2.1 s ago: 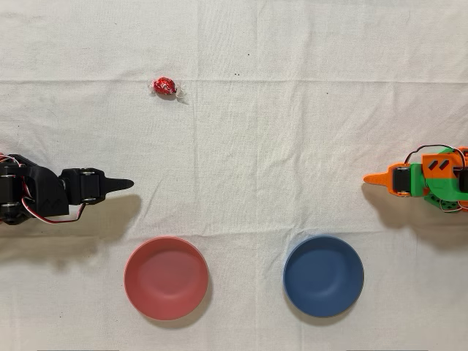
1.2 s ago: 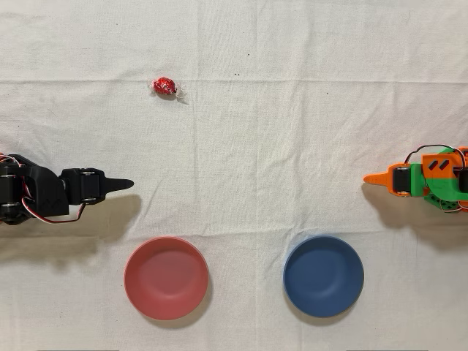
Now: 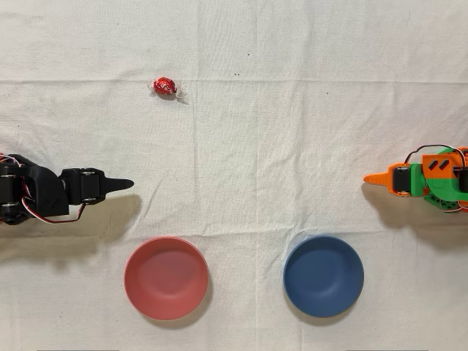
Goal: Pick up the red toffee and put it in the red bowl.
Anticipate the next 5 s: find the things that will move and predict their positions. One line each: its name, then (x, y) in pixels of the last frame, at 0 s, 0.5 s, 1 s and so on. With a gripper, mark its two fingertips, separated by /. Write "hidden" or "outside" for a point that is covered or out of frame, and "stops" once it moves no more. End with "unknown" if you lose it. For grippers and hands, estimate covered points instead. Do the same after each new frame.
gripper: (132, 184)/(132, 184) (132, 184)/(132, 184) (131, 186)/(131, 186) (136, 177)/(136, 177) (147, 159)/(148, 158) (151, 117)/(160, 110) (149, 88)/(161, 71) (151, 93)/(163, 74) (151, 100)/(162, 81) (154, 99)/(166, 79) (156, 98)/(167, 78)

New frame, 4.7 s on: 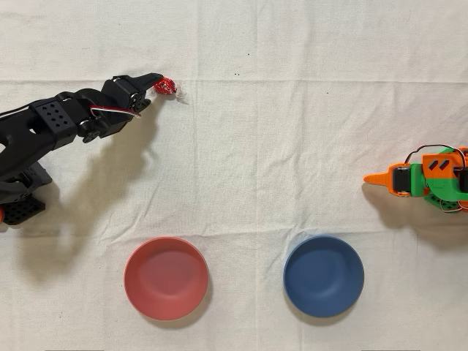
red wrapped toffee: (165, 86) (165, 86) (166, 86) (166, 86) (165, 86) (165, 86) (166, 85) (165, 85) (162, 87) (154, 95) (160, 127)
gripper: (153, 98)/(164, 78) (158, 98)/(169, 78) (163, 94)/(174, 74) (164, 93)/(174, 75) (159, 94)/(169, 76) (160, 93)/(170, 75) (161, 90)/(170, 72) (163, 90)/(169, 78) (161, 91)/(165, 83) (153, 94)/(157, 87) (159, 123)/(163, 116)

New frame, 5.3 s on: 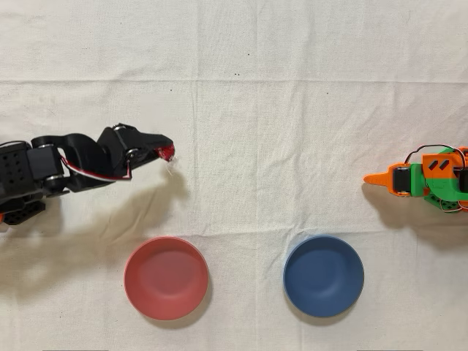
red wrapped toffee: (165, 150) (177, 200) (175, 235) (171, 267) (169, 288) (179, 269) (186, 264) stops
gripper: (167, 149)/(172, 144) (181, 195)/(187, 191) (176, 254)/(183, 252) (169, 284)/(175, 284) (168, 292)/(174, 292) (168, 292)/(185, 293) (164, 294)/(186, 296) (166, 254)/(185, 257) (149, 212)/(159, 215) (142, 204)/(142, 204) (142, 198)/(142, 198)

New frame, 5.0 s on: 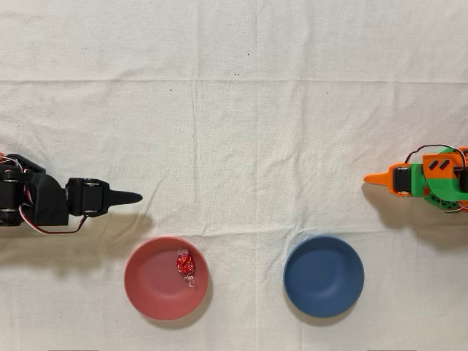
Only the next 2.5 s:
gripper: (142, 198)/(142, 198) (138, 187)/(138, 187) (131, 185)/(131, 185) stops

